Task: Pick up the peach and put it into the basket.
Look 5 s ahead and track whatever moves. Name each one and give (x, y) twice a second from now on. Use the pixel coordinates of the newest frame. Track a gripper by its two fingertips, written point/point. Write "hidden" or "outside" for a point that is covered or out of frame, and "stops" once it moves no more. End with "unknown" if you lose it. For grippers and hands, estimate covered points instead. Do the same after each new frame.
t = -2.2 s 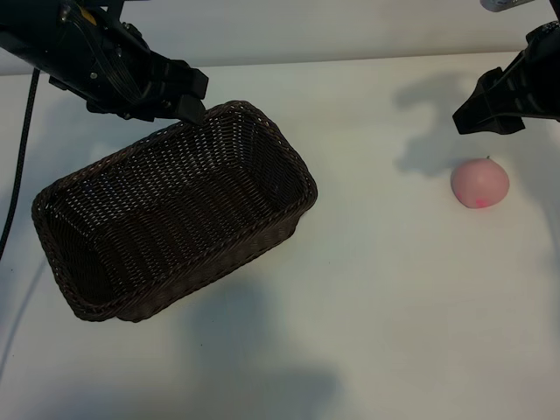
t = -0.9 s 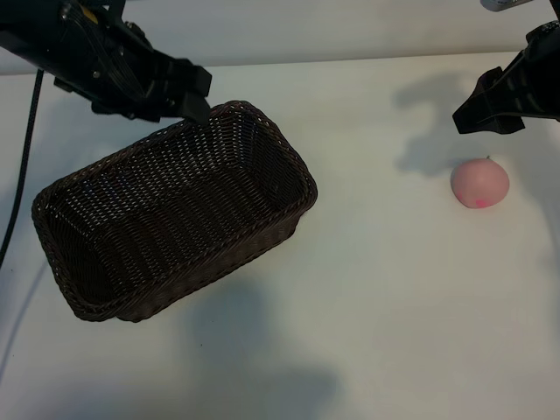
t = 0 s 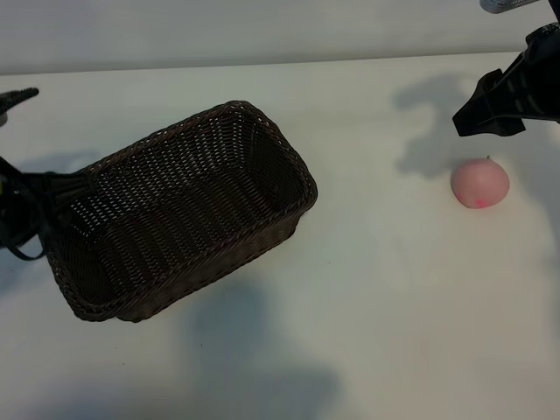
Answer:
dark brown wicker basket: (175, 211) (175, 211) (176, 211) (178, 210) (203, 224) (213, 217) (210, 195) (231, 181) (256, 169) (282, 157) (289, 163)
robot's left gripper: (5, 234)/(58, 218) (20, 260)/(68, 240) (62, 268)/(105, 248) (76, 278)/(118, 259) (85, 274)/(113, 261) (96, 246)/(117, 232) (89, 209)/(109, 193) (108, 185)/(126, 169) (137, 129)/(155, 114) (179, 145)/(196, 131) (191, 168)/(208, 156)

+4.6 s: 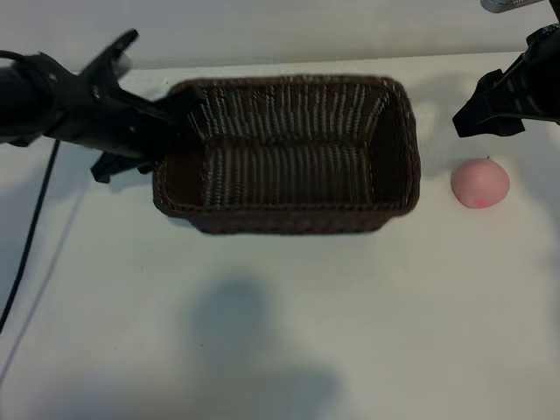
dark brown wicker basket: (287, 155) (289, 165) stops
robot's left gripper: (185, 154)/(202, 141) (191, 168)/(208, 156) (185, 176)/(218, 152) (159, 163)/(200, 146) (49, 109)/(101, 108) outside outside outside outside outside outside
robot's right gripper: (462, 126)/(501, 113) (462, 126)/(501, 113) (462, 126)/(501, 113) (462, 130)/(501, 117) (462, 131)/(501, 117) (462, 131)/(501, 118) (462, 131)/(501, 118) (462, 131)/(501, 118) (462, 131)/(501, 118) (462, 125)/(501, 112) (483, 141)/(525, 127)

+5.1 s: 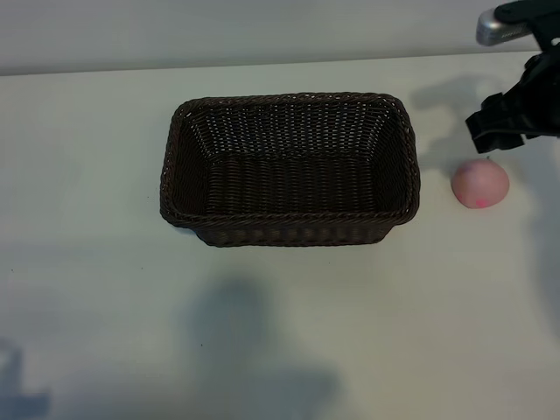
pink peach: (480, 183) (480, 183) (487, 183) (516, 134) (499, 108) (422, 118) (361, 142) (326, 189) (321, 191) (316, 194) (314, 194)
robot's right gripper: (481, 146)/(522, 134) (461, 162)/(499, 153) (478, 178)/(500, 173) (510, 147)/(513, 146) (538, 62)/(542, 61) (417, 92)/(420, 91) (354, 115)/(357, 113) (320, 184)/(324, 181) (296, 169)/(331, 148) (391, 70)/(431, 55) outside

